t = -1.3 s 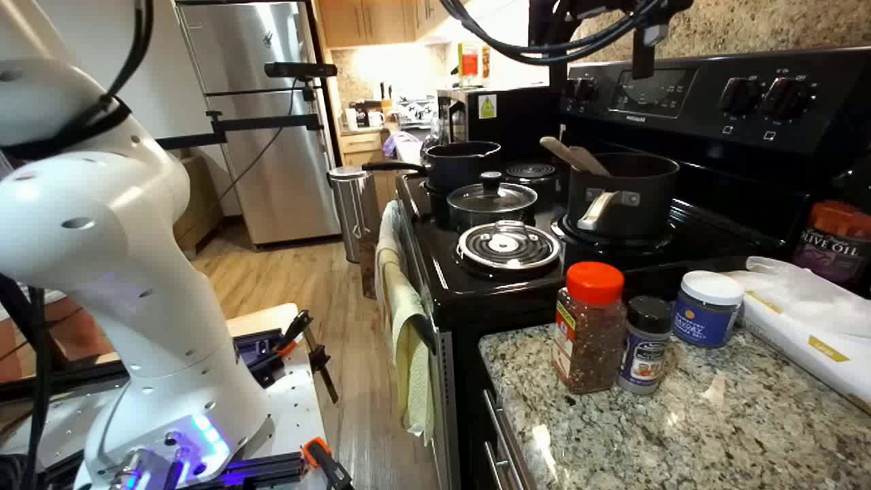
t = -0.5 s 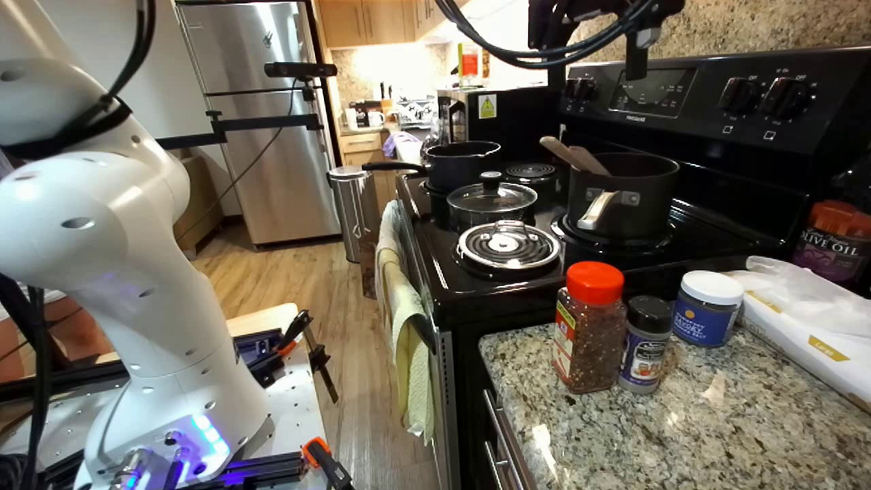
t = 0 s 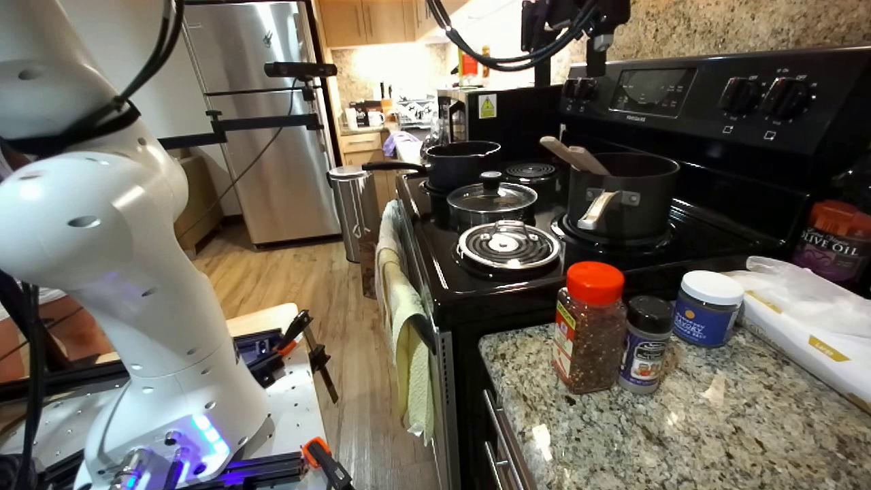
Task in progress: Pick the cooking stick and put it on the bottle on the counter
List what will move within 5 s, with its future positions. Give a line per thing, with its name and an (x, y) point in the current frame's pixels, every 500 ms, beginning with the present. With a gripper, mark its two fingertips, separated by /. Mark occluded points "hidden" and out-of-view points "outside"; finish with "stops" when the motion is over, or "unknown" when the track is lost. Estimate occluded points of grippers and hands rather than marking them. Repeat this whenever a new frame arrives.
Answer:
gripper: (594, 77)/(546, 87) (571, 96)/(532, 103) (573, 96)/(533, 103) (562, 112)/(523, 114) (564, 131)/(526, 131) (568, 140)/(530, 139) (564, 164)/(535, 161) (555, 165)/(545, 164) (553, 159)/(553, 159) (560, 156)/(546, 155) (573, 150)/(540, 148)

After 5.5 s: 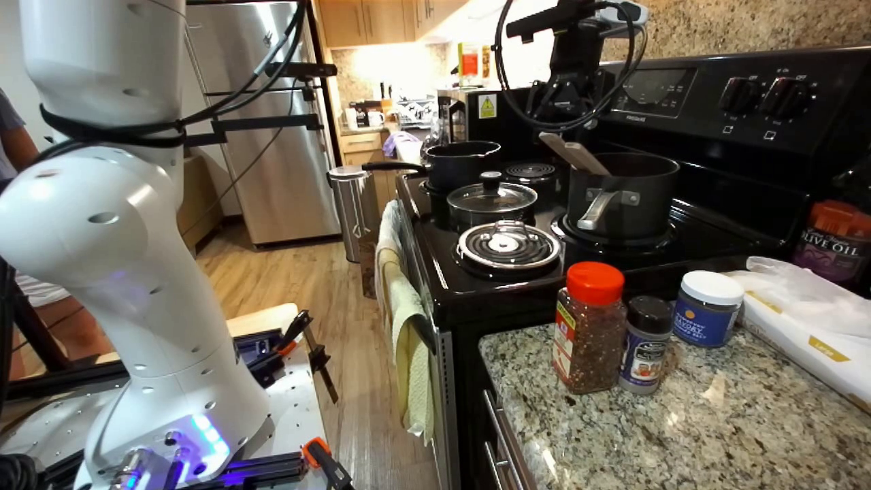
slotted wooden spoon: (597, 181) (597, 180) (597, 180) (606, 152) (614, 125) (623, 127) (615, 152) (621, 150) (656, 179) (648, 211) (639, 235)
gripper: (579, 145)/(540, 144) (569, 146)/(547, 147) (563, 147)/(551, 148) (571, 131)/(558, 133) (578, 88)/(564, 92) (565, 96)/(554, 99) (543, 135)/(535, 134) (544, 131)/(537, 130) (561, 156)/(555, 152) (531, 207)/(529, 199) (522, 208)/(521, 199)

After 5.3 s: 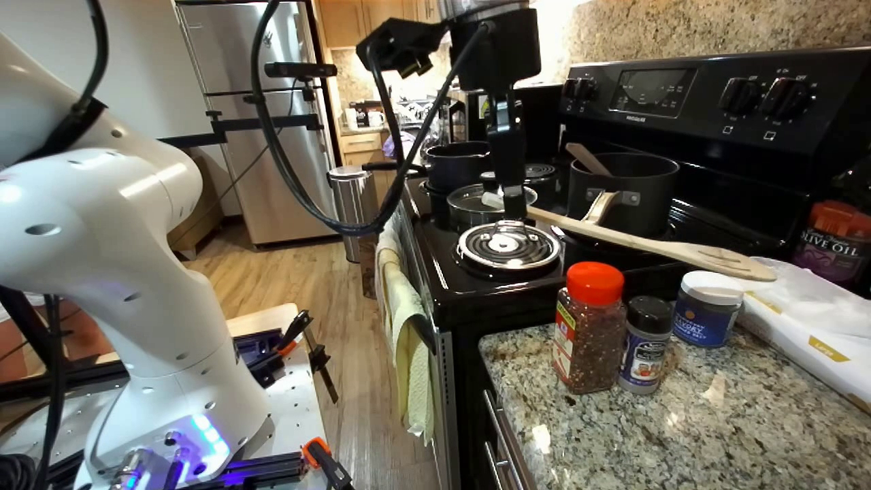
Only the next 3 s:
slotted wooden spoon: (636, 242) (631, 272) (626, 269) (624, 268) (630, 270) stops
gripper: (517, 216)/(517, 207) (504, 255)/(506, 244) (495, 261)/(498, 249) (489, 266)/(494, 247) (482, 269)/(493, 232) (443, 219)/(455, 188) (396, 146)/(399, 137)

